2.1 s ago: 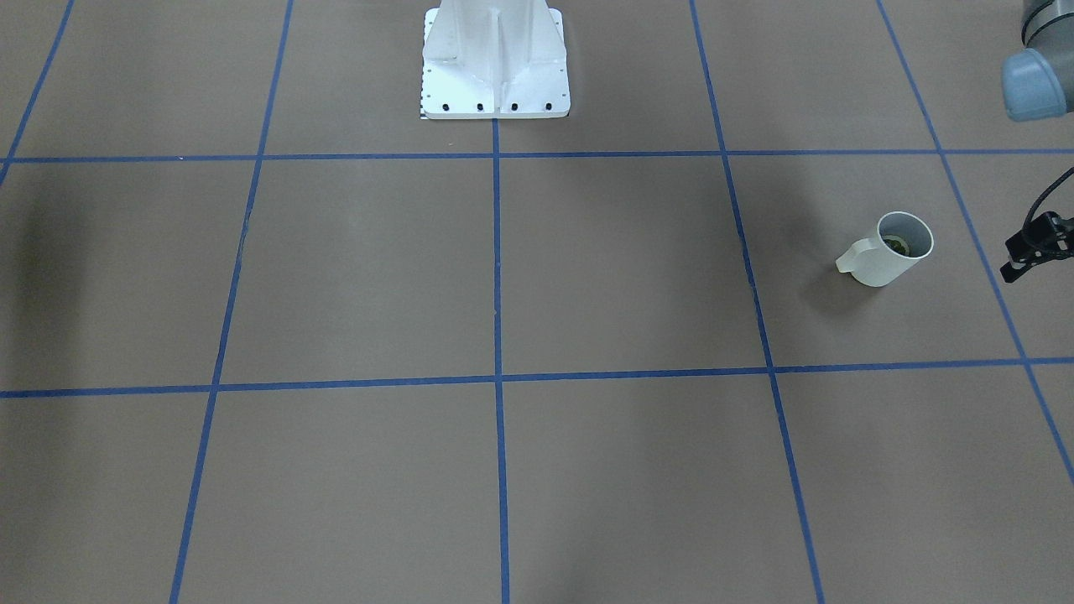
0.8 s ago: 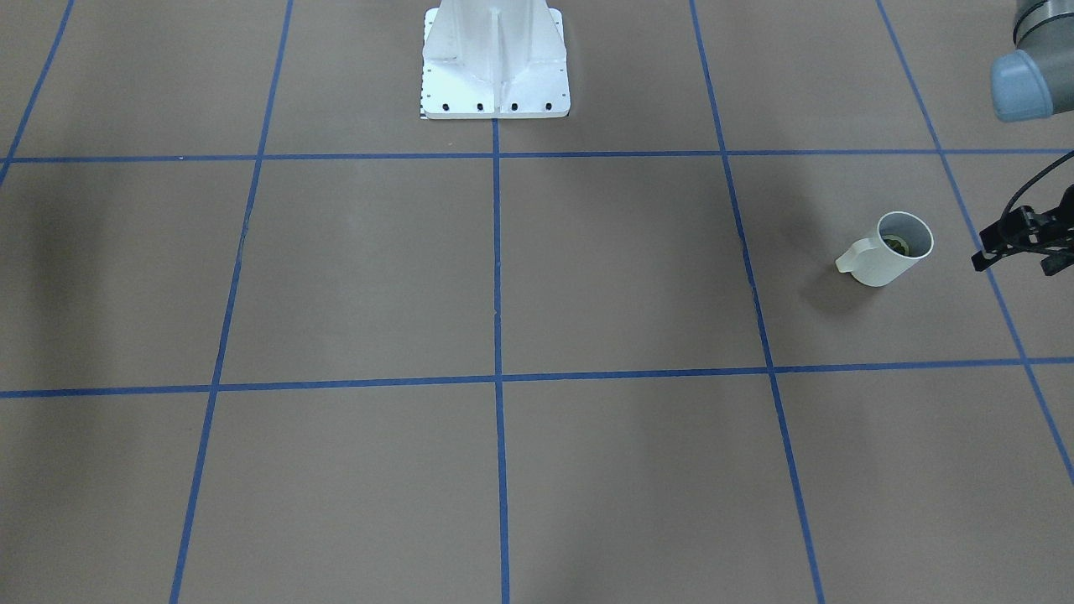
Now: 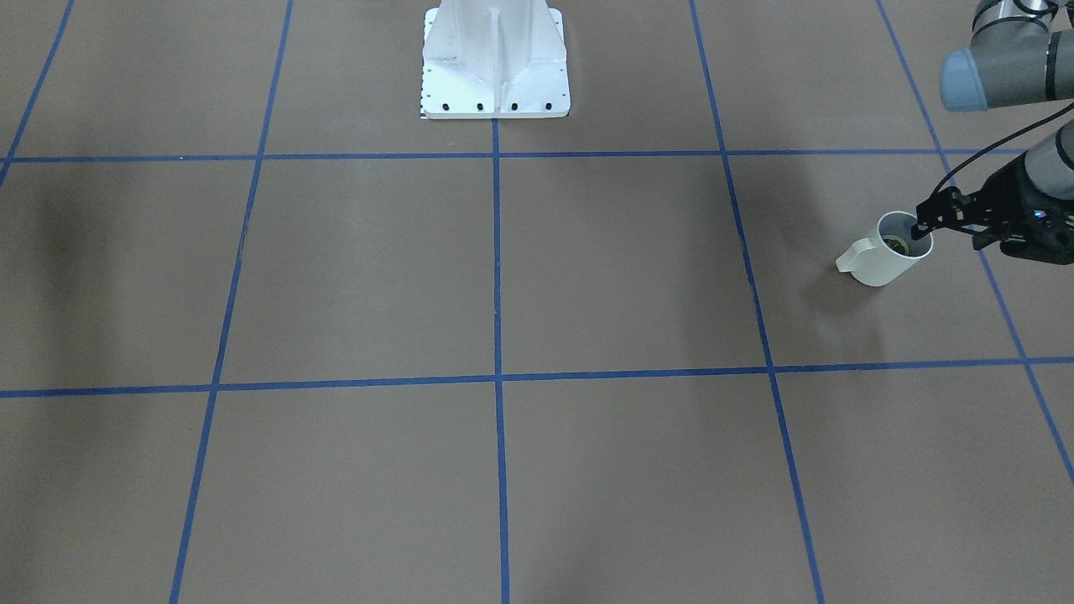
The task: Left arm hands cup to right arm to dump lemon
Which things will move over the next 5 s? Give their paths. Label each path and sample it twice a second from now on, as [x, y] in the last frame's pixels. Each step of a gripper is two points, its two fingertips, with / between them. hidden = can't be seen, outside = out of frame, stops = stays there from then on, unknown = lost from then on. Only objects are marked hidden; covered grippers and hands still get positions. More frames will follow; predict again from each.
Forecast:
white mug: [889, 250] [889, 250] [877, 248] [816, 266] [704, 306] [608, 340] [534, 353] [493, 333] [465, 314] [437, 294] [422, 281]
yellow-green lemon slice: [894, 248] [894, 248] hidden hidden [686, 312] [610, 340] [534, 353] [495, 333] [469, 311] [443, 289] [428, 274]
robot's left gripper: [963, 244]/[907, 234] [950, 241]/[898, 231] [923, 242]/[908, 240] [872, 253]/[869, 253] [750, 289]/[748, 290] [604, 319]/[601, 320] [564, 328]/[562, 331] [502, 296]/[501, 299] [462, 267]/[460, 269] [441, 249]/[440, 252] [435, 242]/[434, 245]
robot's right gripper: outside outside outside outside [103, 312]/[31, 337] [271, 324]/[200, 348] [384, 286]/[317, 309] [448, 251]/[386, 273] [465, 249]/[402, 266] [461, 258]/[396, 272] [460, 262]/[394, 275]

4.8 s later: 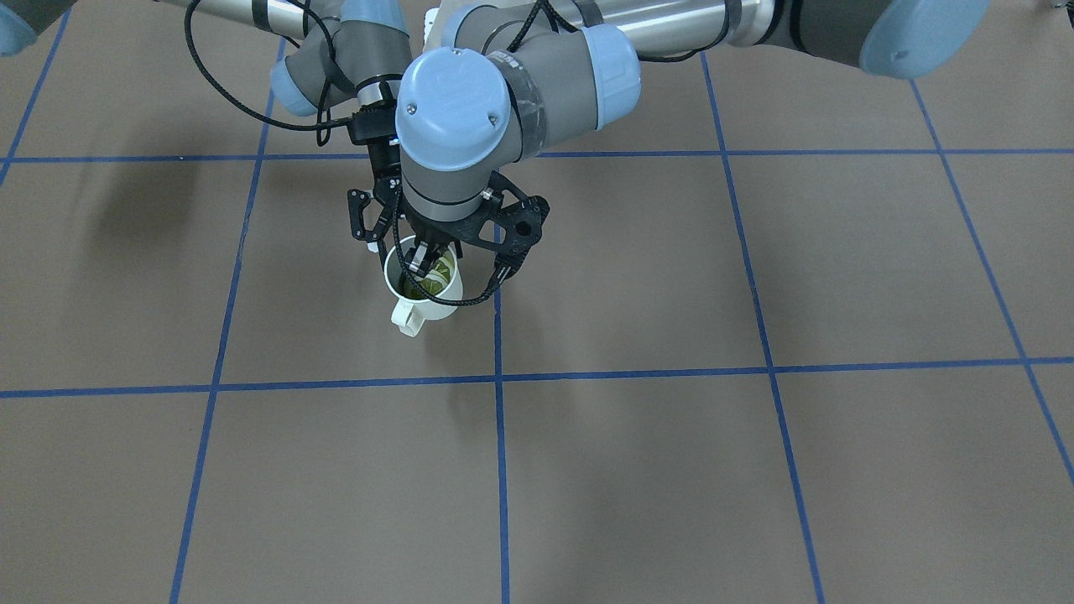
white mug: [423, 284] [421, 278] [419, 272] [418, 270] [404, 269] [366, 263] [314, 259] [161, 276] [74, 285] hidden hidden
yellow-green lemon slice: [430, 277] [427, 271] [424, 265] [422, 262] [407, 262] [368, 256] [315, 254] [151, 272] [59, 282] hidden hidden
robot's left gripper: [438, 246]/[437, 249] [431, 236]/[429, 238] [427, 229]/[426, 232] [428, 222]/[420, 235] [447, 196]/[407, 255] [467, 208]/[424, 270] [498, 226]/[449, 284] [561, 264]/[505, 316] [582, 281]/[524, 333] stops
robot's right gripper: [460, 260]/[394, 273] [460, 262]/[394, 275] [458, 265]/[394, 277] [454, 270]/[395, 281] [454, 269]/[395, 280] [429, 253]/[368, 268] [325, 267]/[261, 284] [151, 284]/[86, 304] [2, 258]/outside outside outside

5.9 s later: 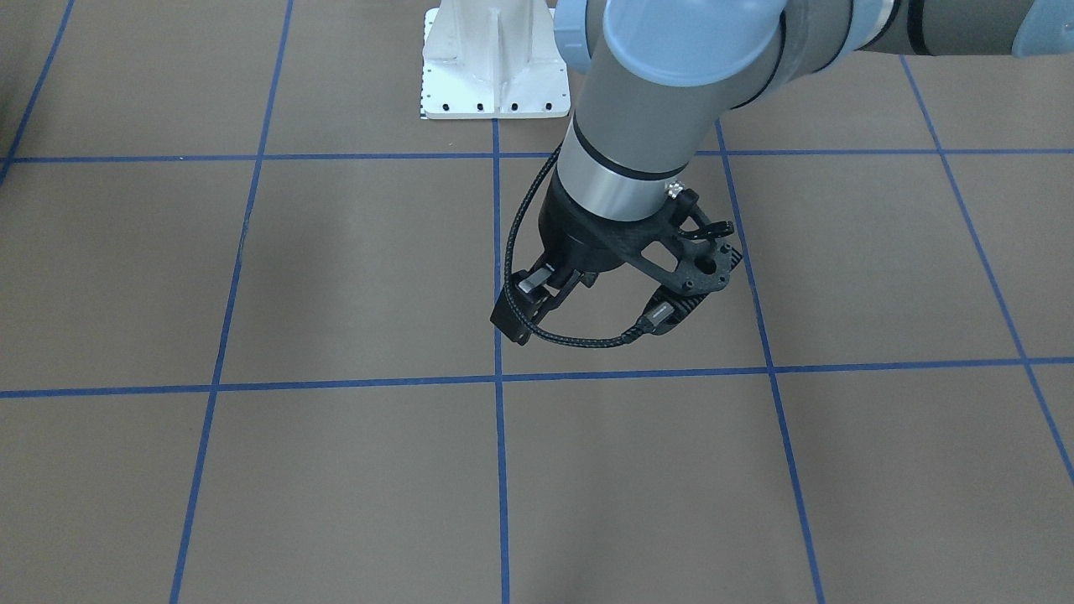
white mug: hidden hidden hidden hidden hidden hidden [76, 325] [175, 330] [335, 332] [388, 297] [440, 262]
robot's left gripper: [577, 281]/[514, 332] [581, 268]/[509, 319] [588, 266]/[514, 318] [587, 266]/[513, 317] [583, 265]/[509, 315] [579, 263]/[505, 313] [587, 272]/[511, 317] [618, 298]/[539, 343] [652, 301]/[568, 341] [655, 276]/[566, 298] [606, 231]/[528, 243]
robot's right gripper: outside outside outside outside outside outside outside/[24, 308] [208, 332]/[203, 351] [430, 309]/[378, 332] [517, 254]/[459, 278] [529, 241]/[471, 264]

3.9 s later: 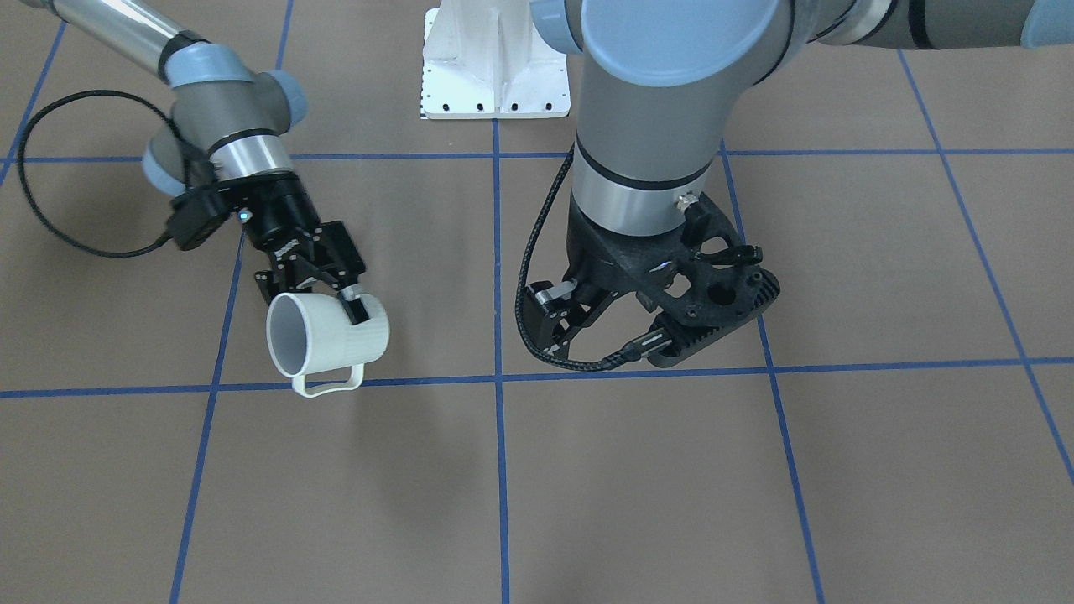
white mug: [327, 337] [379, 302] [432, 268] [484, 233] [492, 215] [496, 205] [496, 206] [496, 210] stops
robot's left gripper: [647, 304]/[564, 345] [661, 282]/[572, 306] [611, 239]/[531, 252] [584, 188]/[508, 193] [570, 187]/[500, 191] [564, 200]/[501, 204] [556, 200]/[505, 202] [554, 194]/[501, 197] [548, 190]/[497, 192] [538, 190]/[503, 191] [530, 192]/[512, 193]
robot's right gripper: [408, 316]/[359, 339] [508, 261]/[450, 285] [530, 241]/[473, 265] [523, 232]/[464, 251] [525, 215]/[468, 231] [531, 206]/[475, 223] [534, 205]/[477, 221] [532, 209]/[474, 225] stops

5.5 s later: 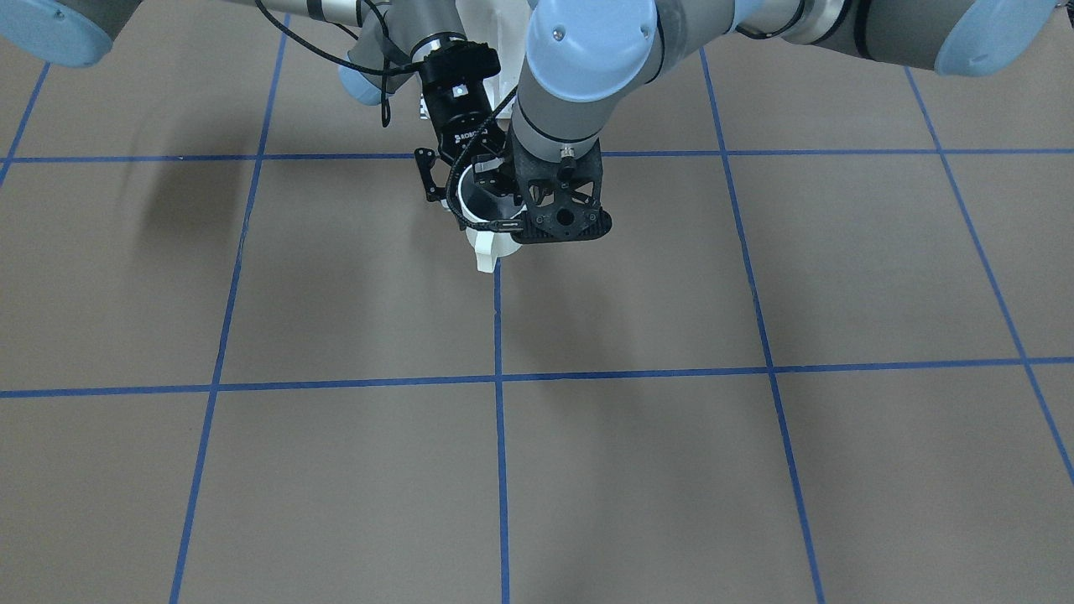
white mug: [492, 213] [492, 211] [497, 210] [515, 212] [552, 215] [764, 238] [823, 256] [882, 275] stops
robot's left gripper: [534, 197]/[516, 197] [532, 196]/[518, 197] [524, 195]/[520, 195] [536, 191]/[532, 191] [659, 204]/[656, 204] [814, 231]/[810, 231] [894, 258]/[891, 257] [912, 268]/[909, 268] [955, 262]/[924, 257] [1039, 261]/[976, 253] outside/[1026, 251]
robot's right gripper: [529, 213]/[470, 230] [529, 212]/[471, 229] [522, 212]/[460, 229] [511, 229]/[454, 245] [465, 289]/[404, 309] [340, 380]/[270, 403] [198, 423]/[118, 444] [132, 411]/[54, 429] [122, 392]/[45, 407] [22, 345]/outside outside

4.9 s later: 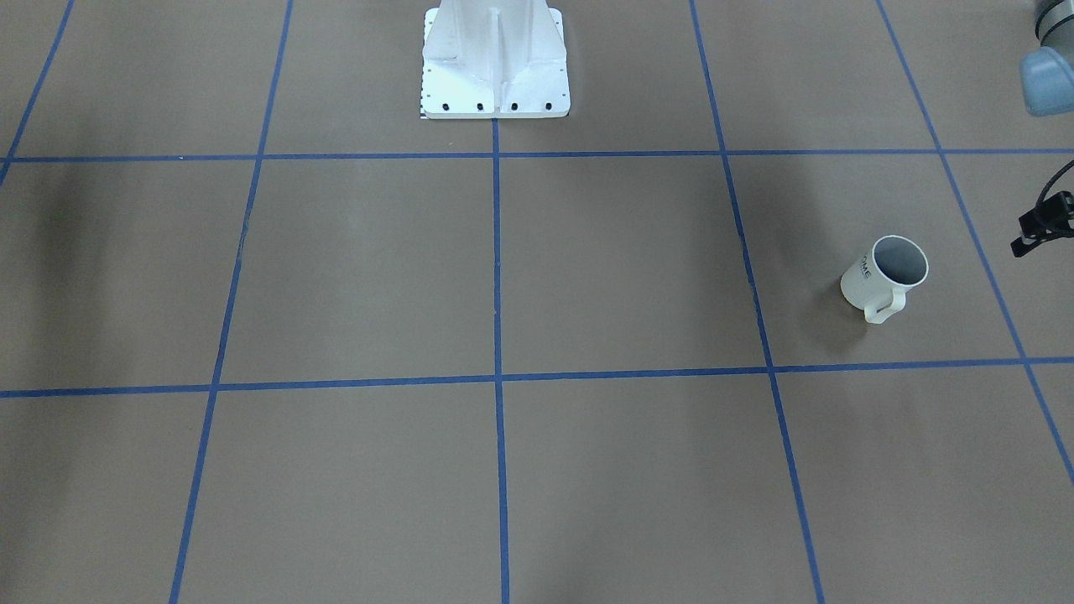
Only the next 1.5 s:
robot's left gripper: outside/[1015, 252] outside/[1058, 245] outside outside

